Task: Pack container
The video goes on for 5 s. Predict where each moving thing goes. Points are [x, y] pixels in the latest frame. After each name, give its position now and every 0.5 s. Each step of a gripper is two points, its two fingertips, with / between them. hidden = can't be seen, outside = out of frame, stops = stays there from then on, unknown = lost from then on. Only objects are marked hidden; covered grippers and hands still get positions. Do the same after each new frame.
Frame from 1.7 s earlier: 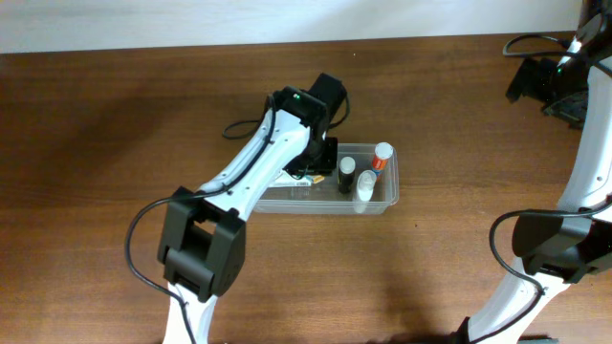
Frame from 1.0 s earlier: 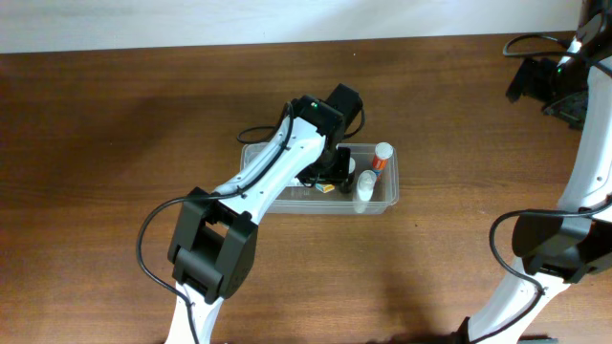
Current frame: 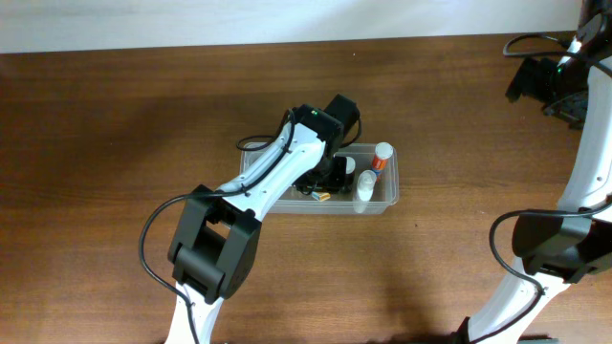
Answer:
small jar with gold lid and blue label: [320, 195] [324, 195] [326, 196] [325, 195] [324, 195] [323, 196] [323, 196] [323, 196] [305, 195] [290, 195] [290, 195]
robot's left gripper: [315, 190]/[332, 192] [316, 189]/[333, 191] [321, 190]/[338, 192] [319, 189]/[336, 191] [318, 190]/[334, 192] [315, 192]/[332, 194] [313, 192]/[334, 194] [313, 192]/[333, 194] [299, 158]/[327, 159] [299, 153]/[326, 155] [281, 164]/[310, 167]

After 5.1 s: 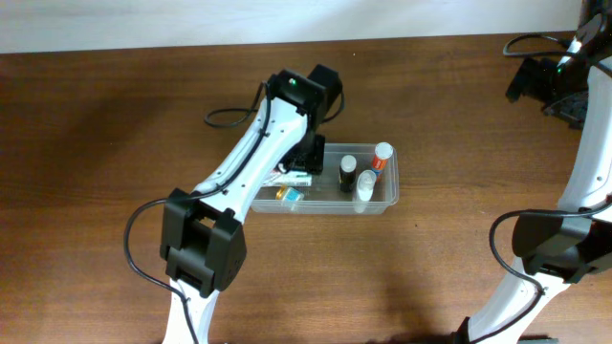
small jar with gold lid and blue label: [290, 195] [290, 195] [290, 195] [290, 195] [291, 197] [293, 200] [294, 205] [294, 211] stops
clear plastic container: [319, 179] [319, 179] [319, 179] [319, 179] [320, 180] [320, 181] [321, 186] [321, 190] stops
white Panadol box: [284, 174] [284, 174] [284, 174] [284, 174] [284, 176] [284, 179] [284, 184] [284, 189] stops
robot's left gripper: [280, 169]/[309, 173] [277, 184]/[309, 191] [280, 188]/[310, 194] [282, 188]/[310, 194] [285, 190]/[305, 194] [277, 190]/[312, 197] [279, 195]/[306, 201] [281, 201]/[303, 205] [281, 197]/[302, 202] [224, 166]/[259, 173] [111, 260]/[173, 254]

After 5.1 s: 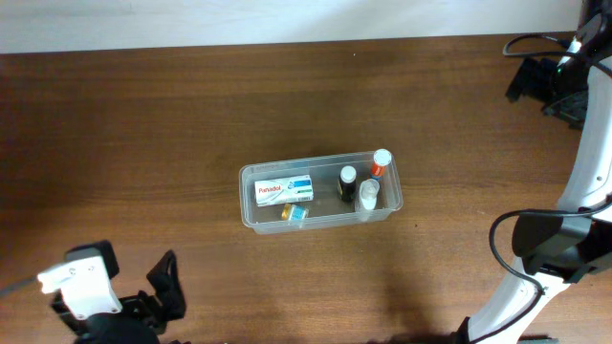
robot's left gripper: [114, 267]/[178, 253] [216, 233]/[263, 218] [236, 238]/[282, 226] [238, 249]/[284, 239] [224, 258]/[268, 246] [192, 248]/[224, 226] [181, 238]/[219, 224] [176, 238]/[220, 229] [165, 234]/[216, 231] stops

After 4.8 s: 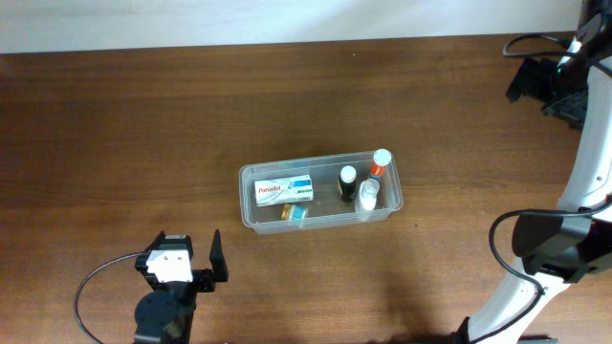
robot's right gripper: [512, 100]/[563, 122] [506, 99]/[557, 120] [360, 117]/[413, 112] [294, 161]/[344, 140] [300, 163]/[323, 150] [311, 203]/[311, 203] [294, 260]/[294, 259] [280, 265]/[280, 265] [275, 255]/[275, 255] [273, 251]/[273, 251] [277, 243]/[277, 243]

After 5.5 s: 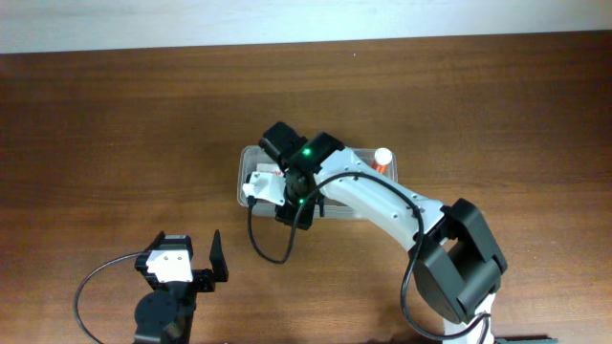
orange tube with white cap: [380, 166] [380, 166] [380, 166] [380, 166] [380, 163] [380, 162] [380, 162] [378, 155] [378, 150] stops
robot's right gripper: [284, 220]/[284, 220] [303, 239]/[303, 239] [328, 230]/[328, 230] [346, 225]/[347, 225] [345, 220]/[346, 220] [354, 221]/[354, 221] [357, 217]/[357, 217] [363, 211]/[363, 211] [367, 213]/[367, 213] [321, 221]/[321, 221] [334, 206]/[350, 181]

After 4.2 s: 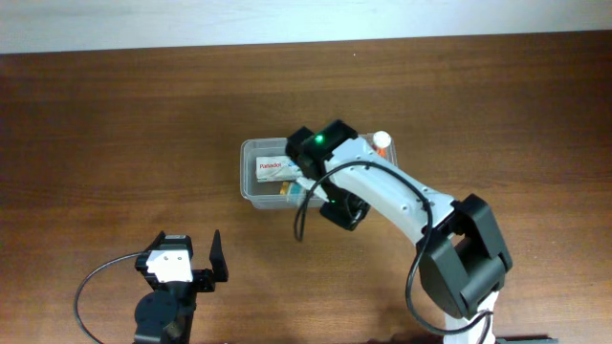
robot's right gripper: [357, 219]/[357, 219] [302, 204]/[302, 204] [453, 310]/[497, 224] outside outside outside outside outside [407, 340]/[439, 266] [359, 308]/[387, 245] [363, 299]/[397, 238]

